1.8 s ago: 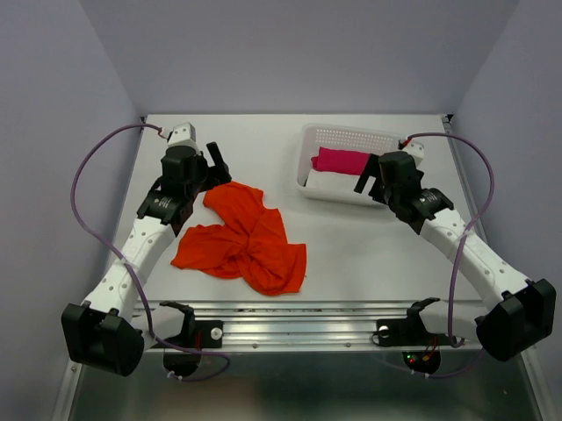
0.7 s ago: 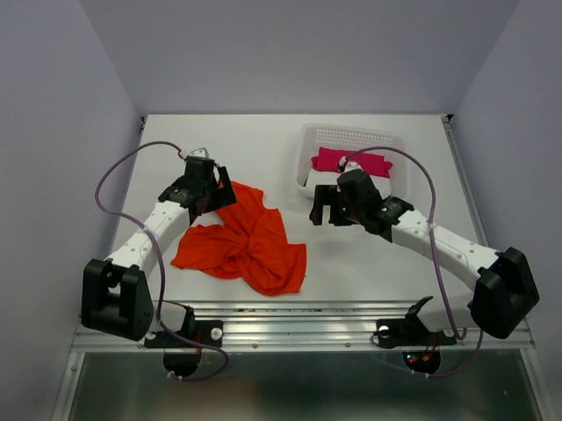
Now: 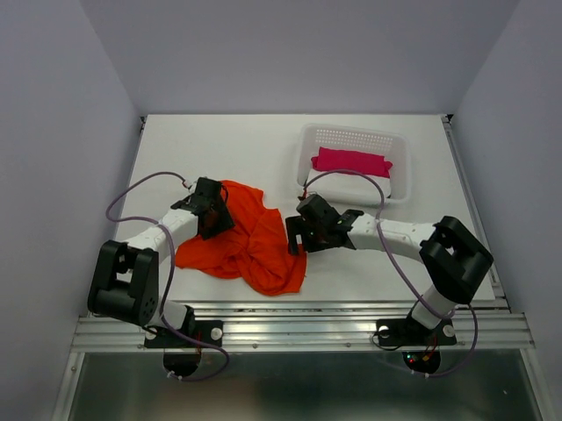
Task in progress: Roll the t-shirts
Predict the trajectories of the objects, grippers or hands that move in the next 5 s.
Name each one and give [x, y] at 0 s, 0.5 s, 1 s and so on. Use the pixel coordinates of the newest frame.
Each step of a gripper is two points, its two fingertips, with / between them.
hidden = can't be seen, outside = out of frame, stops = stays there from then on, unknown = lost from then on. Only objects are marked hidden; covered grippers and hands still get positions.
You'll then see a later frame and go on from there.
orange t-shirt: [246, 240] [246, 237] [244, 184] [247, 180] [251, 174] [255, 163] [254, 171] [251, 201] [256, 212] stops
white plastic basket: [353, 165] [353, 165] [353, 165] [353, 165] [353, 165] [353, 165] [353, 165] [353, 165] [353, 161] [357, 147] [363, 134]
rolled pink t-shirt: [351, 162] [351, 162] [351, 162] [351, 162] [351, 162] [351, 162] [351, 162] [351, 162] [352, 159] [356, 146] [362, 133]
rolled white t-shirt: [348, 185] [348, 185] [348, 185] [348, 185] [348, 185] [348, 185] [348, 185] [348, 185] [348, 181] [352, 167] [357, 153]
robot's left gripper: [217, 233]/[230, 227] [226, 223]/[226, 223] [211, 150]/[211, 150] [195, 132]/[195, 132] [193, 120]/[193, 120] [188, 99]/[188, 99] [209, 80]/[209, 80] [181, 150]/[210, 141] [189, 166]/[216, 156] [193, 180]/[219, 169] [194, 198]/[219, 185]
robot's right gripper: [290, 250]/[312, 246] [295, 244]/[295, 244] [309, 189]/[309, 189] [336, 174]/[336, 174] [343, 151]/[343, 151] [353, 145]/[353, 145] [346, 139]/[346, 139] [317, 242]/[337, 239] [327, 214]/[345, 217] [337, 177]/[354, 183] [342, 163]/[358, 171]

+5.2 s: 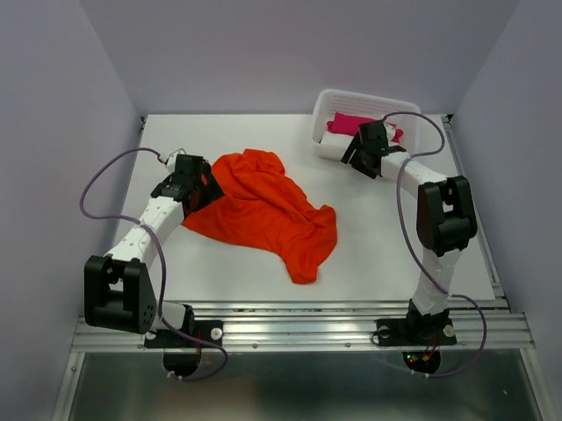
orange t-shirt: [256, 212] [256, 212] [256, 212] [256, 212] [256, 212] [256, 210] [256, 209] [254, 190] [255, 153] [274, 196] [274, 197]
robot's left gripper: [192, 208]/[216, 195] [178, 229]/[192, 218] [172, 207]/[179, 201] [175, 205]/[182, 200] [179, 202]/[179, 202] [172, 191]/[172, 191] [175, 195]/[175, 195] [175, 154]/[175, 154] [153, 108]/[153, 108] [178, 227]/[194, 213] [171, 226]/[185, 213]
robot's right gripper: [346, 161]/[363, 170] [341, 168]/[361, 178] [340, 175]/[360, 185] [341, 178]/[361, 188] [342, 180]/[361, 189] [315, 226]/[337, 230] [313, 265]/[319, 265] [320, 182]/[320, 182] [353, 146]/[353, 146] [354, 230]/[372, 237] [351, 229]/[370, 237]

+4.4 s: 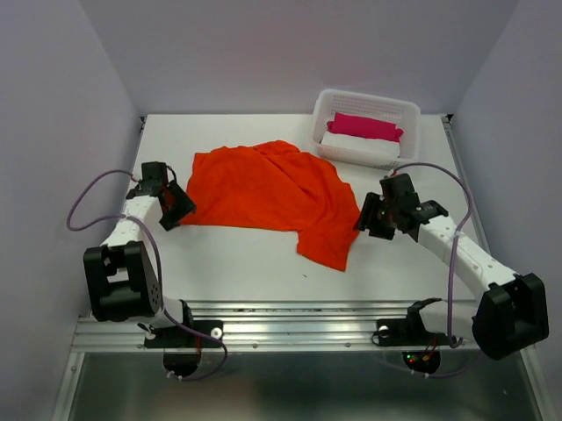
orange t-shirt: [274, 196] [274, 196] [274, 197] [274, 197] [274, 196] [274, 195] [271, 189] [259, 157] [257, 153] [265, 163] [259, 206]
robot's left gripper: [179, 222]/[192, 211] [169, 222]/[183, 210] [176, 226]/[188, 214] [185, 211]/[185, 211] [186, 209]/[186, 209] [187, 209]/[187, 209] [186, 200]/[186, 200] [163, 114]/[163, 114] [124, 67]/[124, 67] [66, 51]/[66, 51] [118, 90]/[118, 90]
robot's right gripper: [354, 227]/[369, 233] [352, 229]/[371, 237] [348, 232]/[368, 242] [342, 242]/[360, 260] [327, 254]/[341, 272] [327, 248]/[332, 257] [335, 224]/[335, 224] [354, 126]/[354, 126] [379, 97]/[379, 97] [456, 95]/[456, 95] [423, 105]/[423, 105]

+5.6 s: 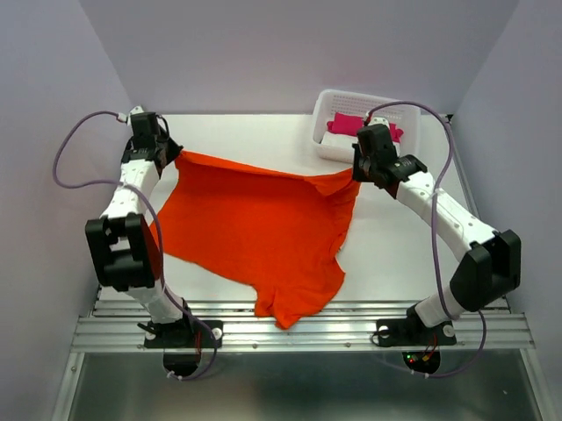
orange t-shirt: [256, 229] [259, 222] [256, 215] [270, 169] [288, 112] [303, 165] [256, 220] [264, 222] stops
robot's left gripper: [177, 150]/[177, 150] [189, 135]/[189, 135] [188, 129]/[188, 129] [164, 67]/[164, 67] [126, 19]/[126, 19] [88, 34]/[88, 34] [158, 102]/[158, 102] [188, 133]/[188, 133] [192, 132]/[192, 132] [194, 133]/[194, 133] [207, 124]/[207, 124]
robot's right gripper: [359, 170]/[359, 170] [352, 157]/[352, 157] [348, 159]/[348, 159] [389, 105]/[389, 105] [476, 78]/[476, 78] [537, 106]/[537, 106] [415, 156]/[415, 156] [364, 173]/[364, 173] [359, 165]/[359, 165] [358, 183]/[358, 183] [365, 180]/[365, 180]

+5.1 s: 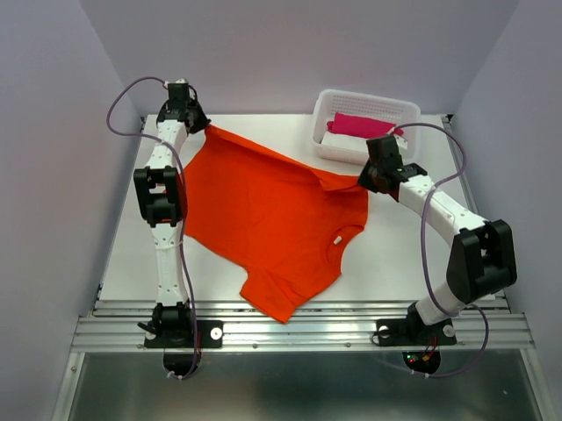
orange t-shirt: [268, 219] [264, 224] [260, 228] [259, 229] [258, 230] stops
robot's left gripper: [207, 125]/[207, 125] [205, 134]/[205, 134] [196, 143]/[196, 143] [194, 146]/[194, 146] [193, 148]/[193, 148] [191, 150]/[191, 150] [190, 151]/[190, 151] [186, 155]/[186, 155] [185, 160]/[185, 160] [177, 167]/[190, 161] [186, 156]/[201, 150]
robot's right gripper: [364, 181]/[364, 181] [356, 197]/[356, 197] [343, 213]/[343, 213] [342, 220]/[342, 220] [336, 223]/[336, 223] [327, 232]/[327, 232] [321, 237]/[321, 237] [320, 239]/[320, 239] [313, 247]/[313, 247] [306, 260]/[321, 259] [340, 222]/[355, 227]

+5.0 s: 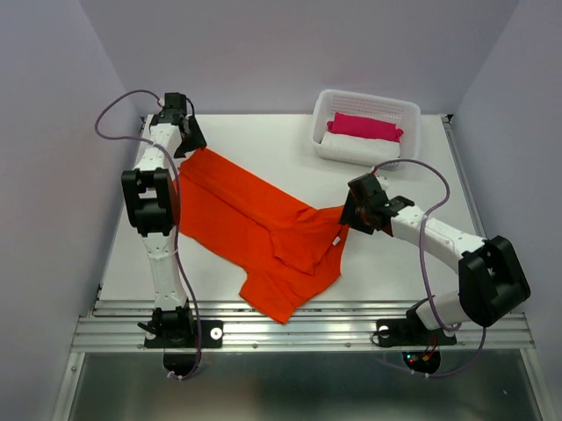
robot's left gripper: [186, 156]/[202, 150] [203, 165]/[218, 160] [204, 168]/[219, 163] stops
robot's right gripper: [340, 222]/[355, 227] [337, 222]/[344, 224] [339, 220]/[339, 220] [333, 236]/[333, 236] [337, 250]/[341, 252] [327, 239]/[336, 242] [311, 260]/[322, 262] [315, 263]/[315, 263] [295, 264]/[295, 264] [291, 271]/[291, 271] [307, 266]/[314, 264]

